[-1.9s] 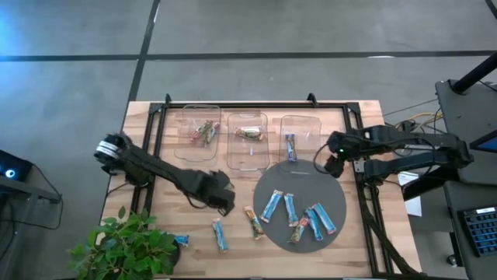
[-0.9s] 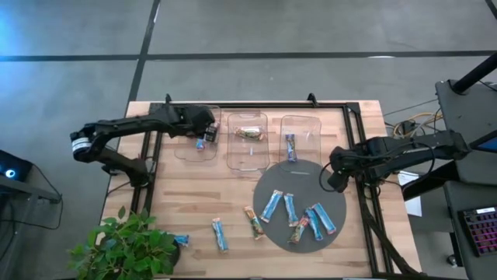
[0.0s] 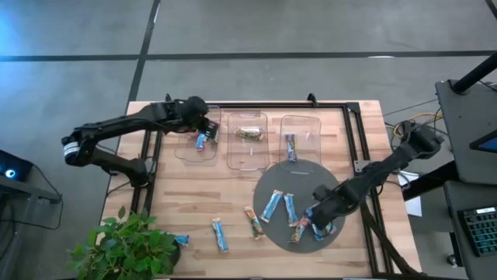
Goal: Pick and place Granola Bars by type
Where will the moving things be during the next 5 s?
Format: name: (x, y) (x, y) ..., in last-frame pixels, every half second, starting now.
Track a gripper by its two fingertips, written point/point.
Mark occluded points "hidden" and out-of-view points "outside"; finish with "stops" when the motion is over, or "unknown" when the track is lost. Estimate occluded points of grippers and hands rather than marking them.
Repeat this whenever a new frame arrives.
blue granola bar: (324, 219) (305, 191) (287, 163) (268, 135) (237, 142) (229, 140) (229, 141) (235, 143) (241, 145) (243, 149) (244, 153)
robot's left gripper: (204, 120)/(207, 121) (197, 116)/(200, 117) (213, 135)/(216, 137) (230, 143)/(230, 143) (230, 144)/(230, 145) (230, 146)/(231, 148) (230, 142)/(232, 144) (231, 143)/(233, 146) (227, 138)/(229, 140) (213, 126)/(216, 128) (234, 139)/(237, 141)
robot's right gripper: (322, 219)/(329, 212) (318, 218)/(323, 214) (302, 178)/(303, 177) (266, 134)/(266, 134) (233, 141)/(233, 140) (227, 140)/(227, 140) (225, 140)/(226, 140) (225, 142)/(226, 141) (235, 138)/(240, 134) (286, 121)/(298, 116) (289, 133)/(299, 126)

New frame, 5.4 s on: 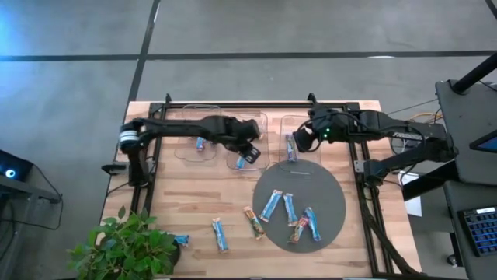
blue granola bar: (244, 156) (244, 156) (244, 156) (244, 156) (243, 156) (240, 150) (233, 137) hidden hidden (206, 146) (206, 146)
robot's left gripper: (243, 145)/(247, 148) (240, 151)/(244, 153) (244, 148)/(248, 151) (243, 142)/(249, 147) (241, 149)/(248, 153) (240, 152)/(245, 155) (245, 137)/(248, 139) (216, 118)/(219, 119) (202, 130)/(205, 130) (203, 129)/(210, 131) (207, 178)/(209, 186)
robot's right gripper: (294, 134)/(304, 127) (296, 134)/(306, 126) (298, 135)/(307, 127) (298, 136)/(307, 127) (297, 138)/(306, 129) (297, 138)/(306, 129) (297, 137)/(306, 129) (297, 137)/(305, 129) (296, 136)/(304, 127) (294, 140)/(302, 131) (294, 148)/(300, 140)

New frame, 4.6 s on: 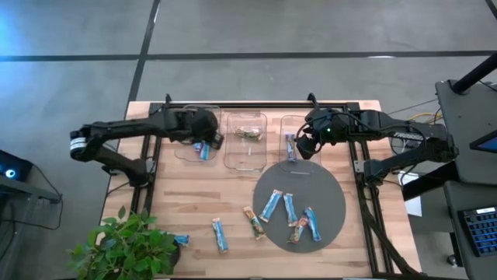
blue granola bar: (313, 224) (313, 224) (313, 224) (313, 224) hidden hidden (310, 173) (307, 161) (301, 152) stops
robot's left gripper: (207, 132)/(213, 135) (203, 186)/(206, 194) (202, 187)/(206, 194) (203, 190)/(205, 198) (202, 190)/(204, 197) (202, 189)/(204, 197) (204, 187)/(206, 195) (199, 190)/(204, 196) (197, 197)/(203, 201) (200, 203)/(205, 207) (194, 224)/(193, 233)
robot's right gripper: (294, 140)/(302, 132) (294, 155)/(301, 147) (310, 192)/(316, 185) (316, 224)/(327, 221) (309, 229)/(322, 225) (312, 222)/(317, 220) (303, 204)/(305, 204) (310, 149)/(312, 149) (304, 144)/(313, 143) (302, 145)/(312, 141) (297, 145)/(305, 140)

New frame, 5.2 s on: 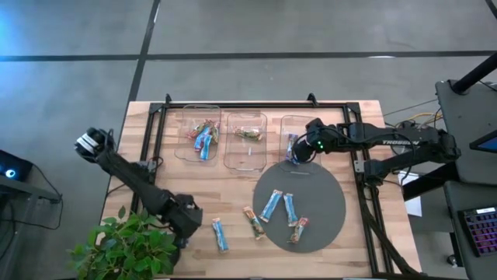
blue granola bar: (175, 238) (172, 237) (171, 236) (171, 236) (176, 233) (178, 232) (178, 232) (178, 232) (177, 231) (177, 230) (199, 211)
robot's left gripper: (192, 226)/(190, 234) (189, 234)/(187, 242) (189, 236)/(187, 243) (188, 237)/(187, 240) (197, 222)/(197, 222) (214, 180)/(214, 180) (196, 208)/(196, 209) (185, 220)/(187, 227) (185, 229)/(187, 236) (185, 226)/(188, 234) (185, 222)/(186, 226)
robot's right gripper: (297, 146)/(306, 140) (298, 150)/(306, 144) (298, 151)/(307, 146) (298, 151)/(307, 146) (295, 146)/(304, 141) (293, 135)/(302, 129) (296, 142)/(305, 137) stops

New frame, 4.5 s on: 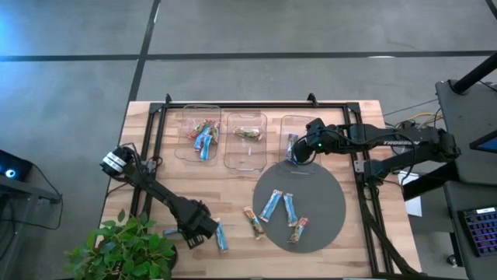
blue granola bar: (177, 230) (199, 211) (222, 191) (244, 173) (265, 157) (285, 140) (290, 136) (291, 135) (292, 134) (295, 132) (297, 134)
robot's left gripper: (185, 226)/(188, 234) (185, 222)/(186, 226) (204, 206)/(205, 208) (252, 142)/(252, 143) (287, 140)/(287, 141) (290, 129)/(291, 130) (291, 126)/(292, 127) (294, 126)/(294, 126) (293, 127)/(293, 127) (292, 130)/(292, 131) (278, 124)/(280, 128)
robot's right gripper: (296, 145)/(305, 140) (297, 144)/(306, 139) (297, 144)/(305, 139) (304, 139)/(313, 135) (312, 140)/(320, 136) (301, 145)/(307, 138) (292, 147)/(301, 137) (286, 148)/(295, 138) (285, 144)/(292, 137) (288, 141)/(291, 138) (295, 136)/(299, 134)

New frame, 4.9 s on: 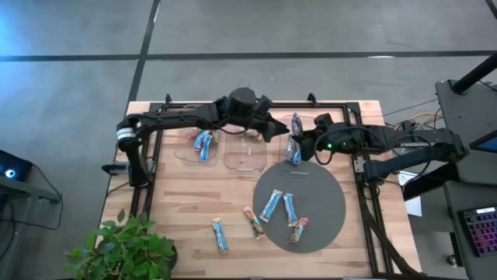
blue granola bar: (297, 131) (296, 149) (295, 166) stops
blue granola bar: (290, 209) (290, 209) (290, 209) (290, 209) (290, 209) (290, 209) (290, 209) (289, 210) (270, 187) (245, 157) (243, 134)
robot's left gripper: (284, 124)/(286, 128) (245, 132)/(250, 136) (220, 152)/(224, 156) (211, 173)/(214, 178) (204, 193)/(206, 198) (200, 197)/(201, 203) (198, 197)/(199, 203) (193, 194)/(194, 201) (193, 194)/(194, 201) (194, 193)/(195, 200) (195, 185)/(197, 191)
robot's right gripper: (292, 137)/(296, 134) (299, 145)/(304, 144) (291, 149)/(298, 147) (283, 165)/(288, 159) (288, 203)/(292, 197) (292, 212)/(300, 208) (287, 211)/(295, 207) (285, 213)/(292, 210) (273, 207)/(275, 206) (244, 161)/(244, 160) (239, 135)/(241, 135)

